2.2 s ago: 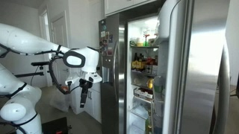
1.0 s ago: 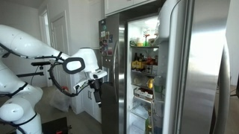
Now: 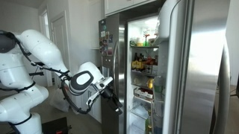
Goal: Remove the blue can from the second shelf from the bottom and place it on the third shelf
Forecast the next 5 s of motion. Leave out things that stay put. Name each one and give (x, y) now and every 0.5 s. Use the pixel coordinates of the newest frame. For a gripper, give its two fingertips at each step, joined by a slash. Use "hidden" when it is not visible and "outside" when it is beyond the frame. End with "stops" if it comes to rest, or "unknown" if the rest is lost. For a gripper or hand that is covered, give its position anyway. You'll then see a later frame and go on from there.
gripper: (121, 113)/(121, 107) (131, 110)/(131, 103) (137, 111)/(136, 104) (137, 112)/(136, 105) (143, 108)/(142, 101) (145, 124)/(145, 115) (150, 130)/(149, 120) (150, 126)/(149, 117) (151, 123)/(150, 114) (152, 121)/(151, 112) (154, 121)/(152, 112)

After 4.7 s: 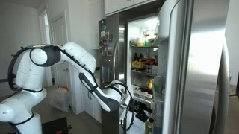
blue and silver can: (159, 121) (159, 121) (159, 121) (159, 121) (159, 121) (159, 121) (159, 121) (157, 117) (155, 113) (154, 114) (154, 116)
gripper: (153, 121)/(151, 112) (154, 120)/(153, 112) (157, 122)/(156, 113) (160, 122)/(159, 115) (161, 122)/(159, 115) (162, 120)/(160, 114) (160, 117)/(158, 111) (156, 115)/(155, 109) (152, 109)/(152, 104) (151, 113)/(152, 107) (151, 115)/(152, 109)

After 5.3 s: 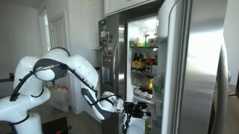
blue and silver can: (154, 116) (148, 102) (145, 101) (145, 108) (143, 107) (142, 103) (144, 97) (146, 90) (146, 82) (146, 74) (149, 71)
gripper: (150, 115)/(152, 109) (144, 101)/(146, 96) (139, 101)/(141, 96) (141, 109)/(143, 103) (140, 107)/(141, 101) (140, 100)/(141, 95) (142, 94)/(143, 89) (144, 87)/(145, 83) (142, 78)/(144, 75) (142, 70)/(143, 67) (144, 66)/(145, 64)

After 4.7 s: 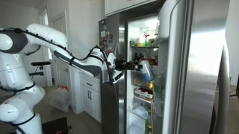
blue and silver can: (147, 71) (150, 71) (155, 75) (159, 80) (164, 85) (165, 90) stops
gripper: (142, 67)/(144, 65) (145, 67)/(147, 65) (153, 70)/(154, 68) (159, 74)/(159, 72) (163, 82)/(162, 80) (164, 88)/(163, 84) (165, 88)/(164, 84) (164, 86)/(163, 82) (164, 83)/(163, 79) (159, 76)/(158, 73) (148, 71)/(147, 69)

